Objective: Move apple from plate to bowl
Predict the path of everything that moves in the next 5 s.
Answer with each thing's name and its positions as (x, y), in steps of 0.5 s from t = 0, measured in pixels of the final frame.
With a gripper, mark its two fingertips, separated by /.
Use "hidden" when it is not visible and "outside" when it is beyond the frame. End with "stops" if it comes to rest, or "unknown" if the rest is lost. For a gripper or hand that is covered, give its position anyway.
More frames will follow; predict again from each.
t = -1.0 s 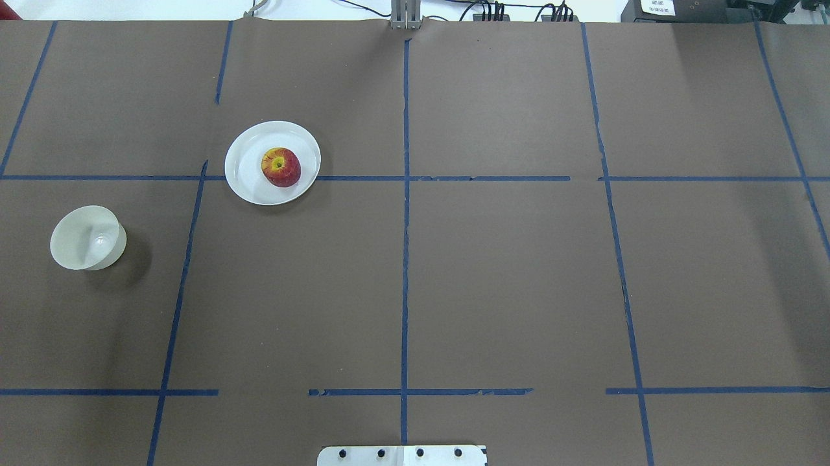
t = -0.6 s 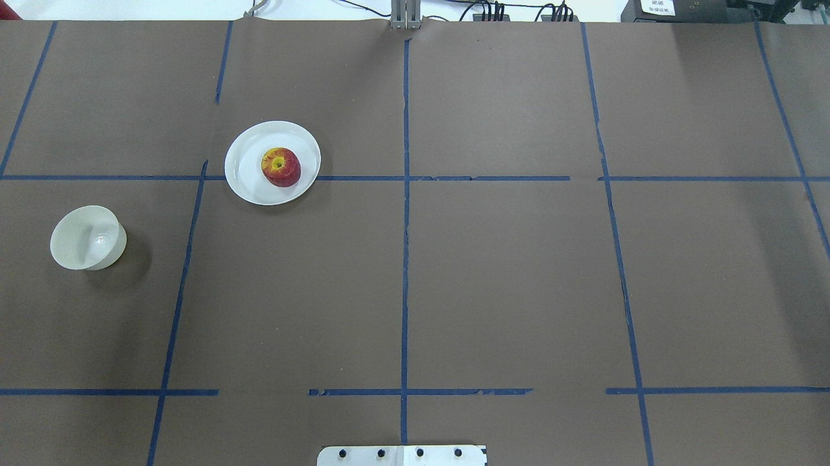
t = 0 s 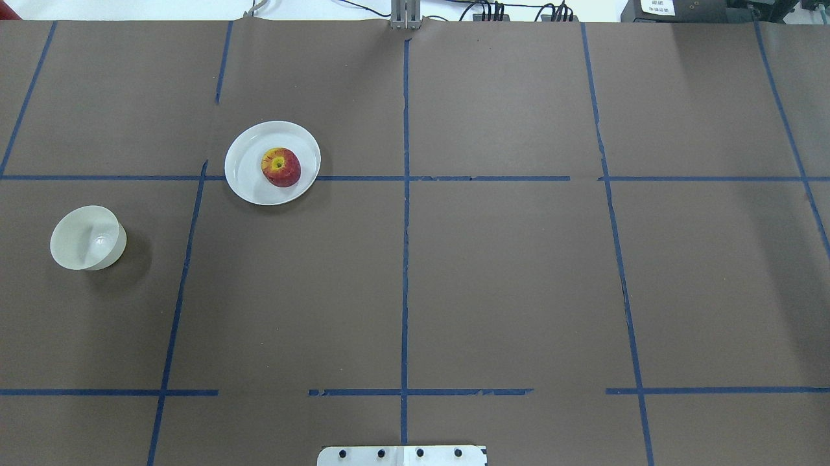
red and yellow apple: (281, 167) (281, 167) (281, 167) (281, 167) (281, 167) (281, 167) (281, 167) (279, 165) (259, 148) (188, 165) (116, 208)
robot's left gripper: outside outside/(48, 106) (150, 118)/(203, 119) (224, 139)/(275, 139) (245, 157)/(292, 158) (252, 162)/(298, 162) (257, 166)/(301, 165) (261, 173)/(304, 172) (244, 154)/(279, 153) (175, 163)/(215, 165) (80, 222)/(119, 224)

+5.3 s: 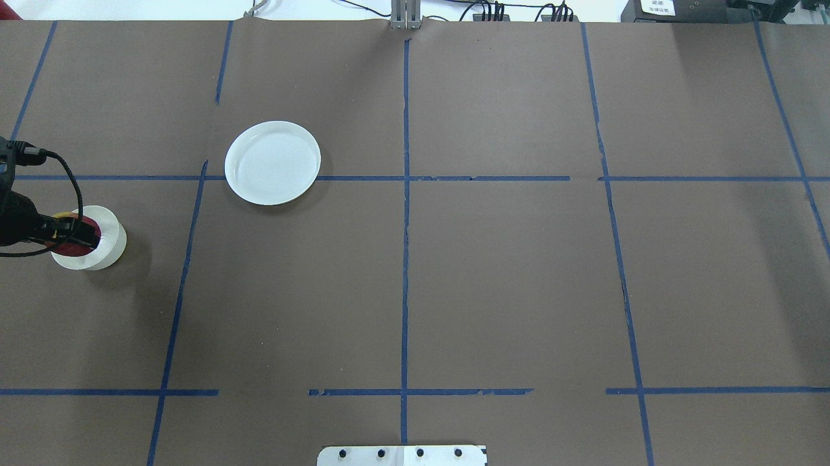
robot's left gripper: (57, 239)/(95, 242) (59, 243)/(97, 245) (65, 239)/(103, 242) (62, 240)/(100, 244) (52, 238)/(101, 242) (23, 202)/(74, 209) outside/(1, 167) outside outside outside outside

